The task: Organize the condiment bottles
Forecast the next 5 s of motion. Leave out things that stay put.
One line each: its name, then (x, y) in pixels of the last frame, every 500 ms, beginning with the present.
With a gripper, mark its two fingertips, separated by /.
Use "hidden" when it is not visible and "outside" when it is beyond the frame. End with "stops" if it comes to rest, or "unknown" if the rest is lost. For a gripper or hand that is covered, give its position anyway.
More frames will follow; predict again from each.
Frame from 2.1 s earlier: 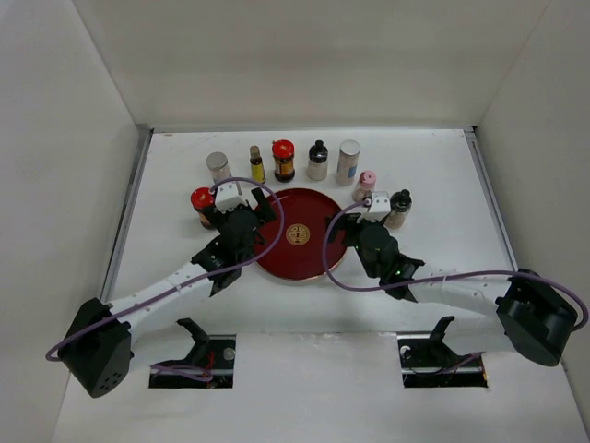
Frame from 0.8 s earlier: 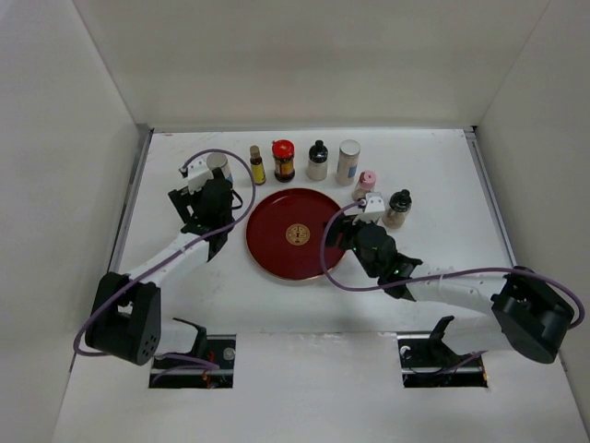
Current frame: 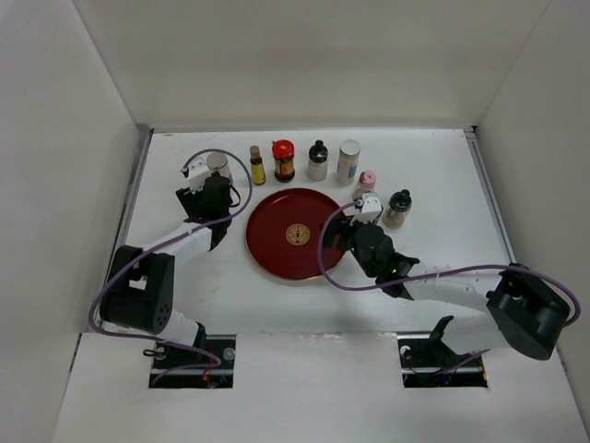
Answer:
sauce jar with tabbed red lid: (284, 161) (284, 161) (284, 161) (284, 161) hidden (284, 161) (284, 161) (284, 161) (285, 154) (282, 143) (260, 184)
robot's left gripper: (194, 203)/(214, 193) (201, 200)/(224, 192) (263, 180)/(286, 178) (279, 181)/(301, 180) (272, 158)/(304, 156) (270, 135)/(297, 133) (272, 149)/(298, 149) (273, 150)/(294, 150) (273, 147)/(295, 148) (269, 120)/(294, 120) (242, 168)/(268, 168)
robot's right gripper: (321, 224)/(344, 221) (321, 224)/(344, 221) (332, 215)/(356, 214) (334, 213)/(358, 213) stops

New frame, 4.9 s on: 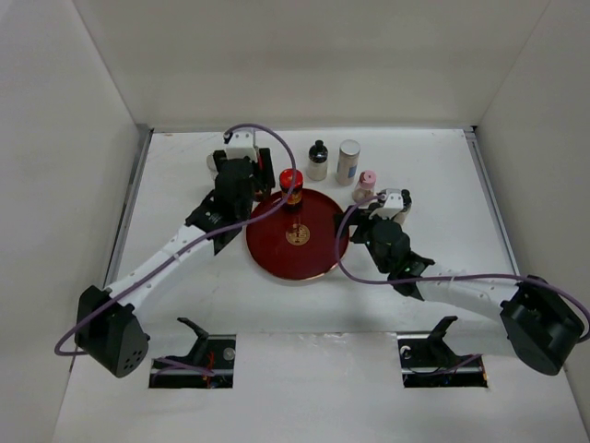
sauce jar with tabbed red lid: (258, 179) (268, 208) (266, 203) stops
small yellow-labelled bottle: hidden (257, 165) (257, 165) (257, 165) (257, 165) hidden hidden (257, 162) (258, 150) (236, 183) (260, 229)
robot's left gripper: (241, 163)/(267, 163) (255, 198)/(279, 199) (257, 194)/(280, 194) (253, 188)/(281, 188) (251, 167)/(277, 165) (248, 151)/(267, 148) (249, 148)/(260, 146) (250, 148)/(259, 147) (247, 131)/(257, 129) (219, 163)/(231, 160) (252, 203)/(263, 203)

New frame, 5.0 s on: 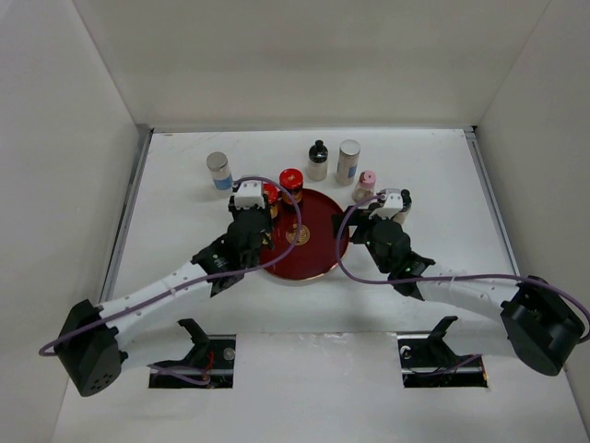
silver-lidded shaker with blue band: (219, 173) (219, 173) (219, 173) hidden hidden (219, 173) (219, 173) (235, 159) (292, 184) (293, 201) (292, 213)
robot's left gripper: (252, 203)/(263, 203) (252, 208)/(262, 208) (238, 207)/(269, 204) (218, 165)/(249, 156) (206, 160)/(233, 151) (207, 161)/(228, 154) (208, 163)/(226, 157) (214, 146)/(236, 140) (277, 162)/(300, 163) (281, 187)/(302, 188) (280, 193)/(305, 194)
robot's right gripper: (333, 214)/(361, 215) (333, 214)/(361, 215) (333, 214)/(361, 215) (333, 215)/(360, 215) (333, 215)/(360, 215) (332, 215)/(360, 215) (332, 215)/(360, 215) (332, 215)/(360, 215) (354, 210)/(367, 212) (352, 209)/(374, 212) (351, 209)/(376, 213)

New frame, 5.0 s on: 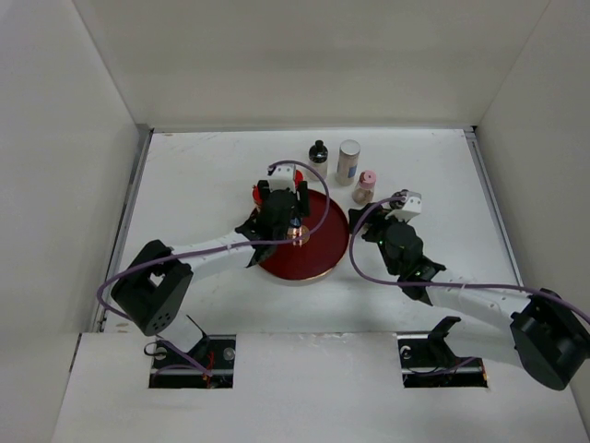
black-capped white bottle: (317, 162) (317, 162) (317, 162) (317, 162) (317, 162) (318, 165) (322, 179) (317, 193) stops
robot's left gripper: (280, 192)/(304, 194) (284, 179)/(316, 182) (232, 200)/(250, 195) (227, 208)/(244, 201) stops
robot's right gripper: (351, 209)/(376, 213) (362, 200)/(366, 201) (321, 168)/(339, 169) (309, 158)/(334, 158) (306, 158)/(329, 157) (311, 159)/(329, 158) (316, 156)/(335, 155) (309, 184)/(328, 182) (303, 186)/(329, 183) (336, 148)/(350, 150) (336, 146)/(361, 148)

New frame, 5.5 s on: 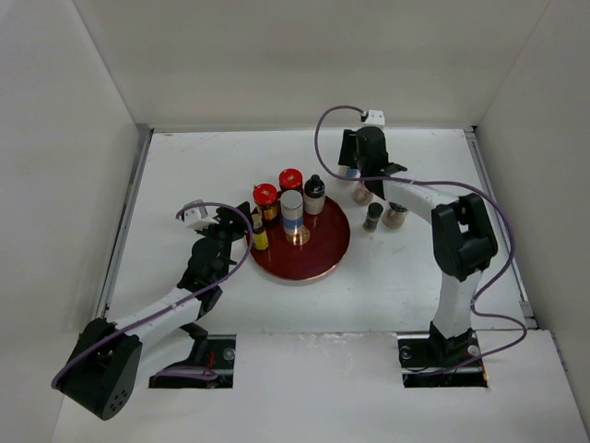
silver-lidded white shaker: (348, 162) (344, 181) (337, 199) (331, 213) stops
black-capped beige spice bottle: (397, 209) (397, 209) (397, 209) (397, 209) (397, 209) (398, 207) (401, 200) (360, 196) (312, 223) (290, 244) (284, 249)
robot's left gripper: (230, 209)/(246, 202) (229, 209)/(246, 202) (229, 208)/(245, 201) (221, 210)/(243, 200) (219, 210)/(241, 199) (221, 211)/(242, 200) (221, 211)/(242, 201) (221, 211)/(242, 200) (215, 209)/(236, 198) stops
robot's right gripper: (343, 151)/(362, 152) (349, 157)/(370, 158) (329, 196)/(349, 194) (318, 198)/(345, 194) (385, 176)/(405, 183) (389, 194)/(414, 203) (397, 190)/(416, 198) (367, 171)/(389, 172) (287, 221)/(307, 212) (275, 236)/(294, 227) (268, 235)/(292, 223)

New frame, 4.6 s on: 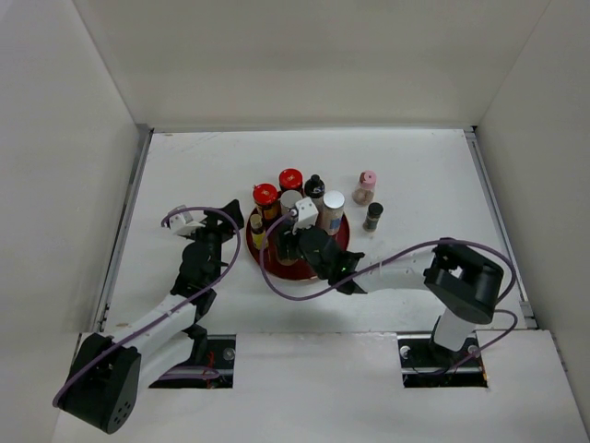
small dark pepper jar: (372, 217) hidden hidden hidden hidden (321, 234) (309, 233) stops
robot's right gripper: (273, 236)/(292, 228) (286, 216)/(300, 210) (367, 193)/(391, 198) (367, 206)/(381, 208) (360, 210)/(375, 211) (313, 225)/(326, 222) (296, 224)/(315, 218) (323, 184)/(329, 184) (360, 171)/(383, 175) (357, 174)/(377, 176) (365, 177)/(381, 180)

